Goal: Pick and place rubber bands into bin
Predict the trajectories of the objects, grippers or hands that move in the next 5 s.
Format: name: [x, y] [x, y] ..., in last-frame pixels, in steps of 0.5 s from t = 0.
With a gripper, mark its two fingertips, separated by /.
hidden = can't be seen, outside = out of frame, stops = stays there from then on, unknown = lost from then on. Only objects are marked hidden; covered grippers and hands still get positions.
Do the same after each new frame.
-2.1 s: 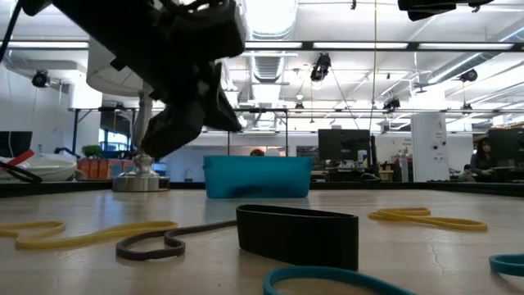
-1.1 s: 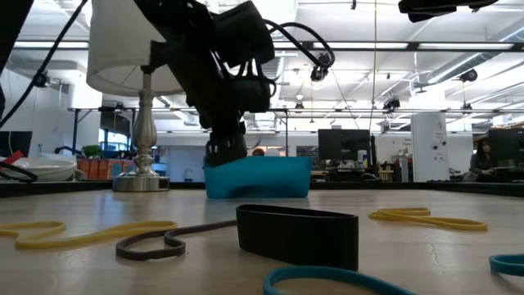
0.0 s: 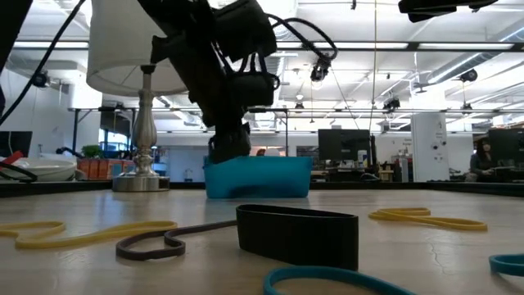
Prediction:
yellow rubber band: [426, 219] [426, 219] [426, 219] [426, 219] [426, 219] [425, 219] [422, 217] [418, 216] [372, 191] [315, 159] [302, 149]
robot's left gripper: [243, 143]/[244, 150] [231, 101]/[231, 106] [167, 66]/[160, 71] [143, 52]/[132, 57] [142, 55]/[131, 60] [141, 59]/[130, 64] [141, 59]/[130, 64] [141, 60]/[130, 64] [139, 64]/[129, 69] stops
robot's right gripper: [410, 6]/[402, 9] [430, 24]/[419, 27] [427, 98]/[414, 99] [389, 187]/[379, 184] [391, 205]/[381, 202] [393, 216]/[383, 212] [383, 222]/[374, 218] [376, 221]/[376, 220] [351, 183]/[351, 183] [294, 117]/[294, 116] [273, 84]/[273, 84]

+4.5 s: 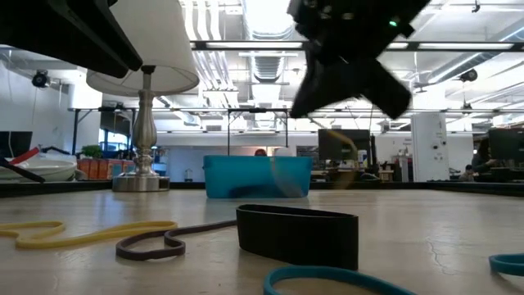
yellow rubber band: [315, 159] [302, 149] [288, 139] [274, 129] [270, 135] [266, 142] [262, 149] hidden hidden hidden hidden
robot's left gripper: [139, 66]/[128, 71] [139, 66]/[128, 71] [138, 66]/[128, 71] [138, 66]/[128, 71] [138, 66]/[128, 71] [138, 66]/[128, 71] [138, 69]/[127, 75] [138, 69]/[127, 74] [127, 83]/[115, 88] [8, 110]/outside outside
robot's right gripper: [294, 117]/[294, 116] [273, 84]/[273, 84] [271, 105]/[271, 104] [265, 101]/[265, 101] [264, 101]/[264, 101] [256, 108]/[256, 108] [255, 136]/[255, 136] [252, 143]/[253, 141] [267, 96]/[267, 95] [330, 38]/[326, 41] [375, 71]/[368, 73]

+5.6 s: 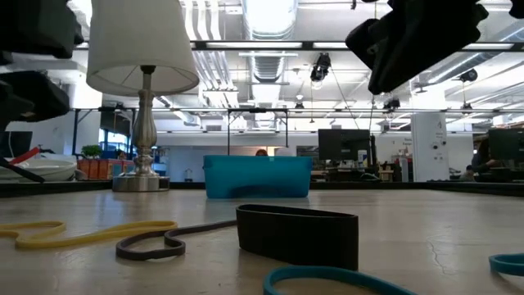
dark purple rubber band: hidden hidden hidden hidden hidden hidden [91, 164] [176, 117] [229, 110] [249, 123] [246, 138]
robot's left gripper: outside outside outside outside outside outside [119, 142]/[119, 142] [189, 83]/[189, 83] [237, 94]/[237, 94] [245, 115]/[245, 115] [247, 121]/[247, 121]

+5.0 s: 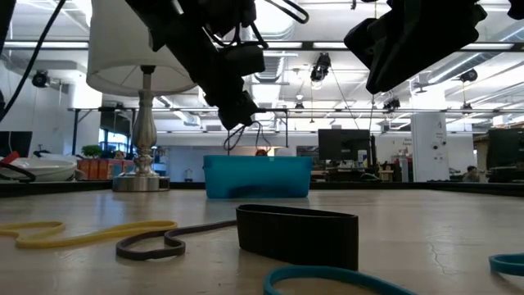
robot's left gripper: [247, 121]/[247, 121] [248, 123]/[250, 127] [241, 102]/[243, 105] [159, 60]/[154, 61] [120, 53]/[109, 56] [120, 71]/[109, 75] [119, 71]/[109, 76] [119, 72]/[109, 76] [119, 76]/[108, 80] stops
robot's right gripper: [380, 90]/[373, 92] [380, 91]/[374, 92] [383, 95]/[376, 97] [383, 96]/[376, 98] [446, 61]/[433, 69] outside outside outside/[508, 206] outside outside outside

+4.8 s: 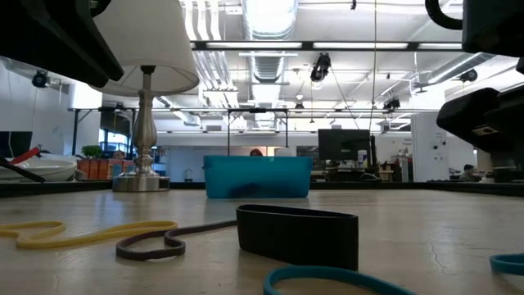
teal rubber band: [509, 265] [510, 264] [490, 240] [390, 139] [325, 81] [285, 96] [262, 118] [263, 139] hidden hidden hidden
robot's left gripper: [119, 76]/[108, 80] [119, 76]/[108, 81] [119, 76]/[108, 81] [119, 75]/[109, 80] [119, 75]/[109, 80] [120, 76]/[109, 80] [119, 76]/[109, 80] [119, 76]/[108, 80] [119, 76]/[108, 80] [119, 79]/[108, 83] [35, 91]/[1, 87]
robot's right gripper: outside outside [495, 226]/[495, 226] [383, 103]/[383, 103] [328, 55]/[328, 55] [293, 73]/[293, 73] [266, 99]/[266, 99] [269, 128]/[269, 128] [269, 139]/[270, 136] [274, 108]/[274, 104] [343, 17]/[336, 18]

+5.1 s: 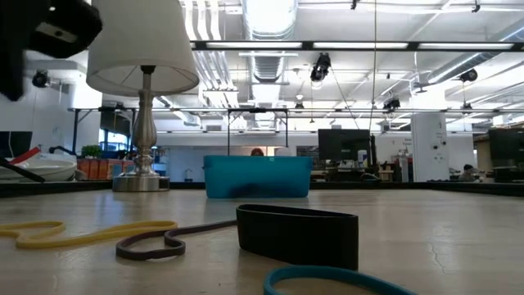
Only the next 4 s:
yellow rubber band: hidden hidden hidden hidden hidden hidden hidden [47, 165] [157, 124]
robot's left gripper: [12, 95]/outside outside outside outside outside outside outside [86, 104]/[86, 104] [169, 43]/[169, 43]
robot's right gripper: [363, 1]/[354, 3] outside [419, 8]/[403, 11] [418, 18]/[404, 21] [421, 27]/[408, 30] stops

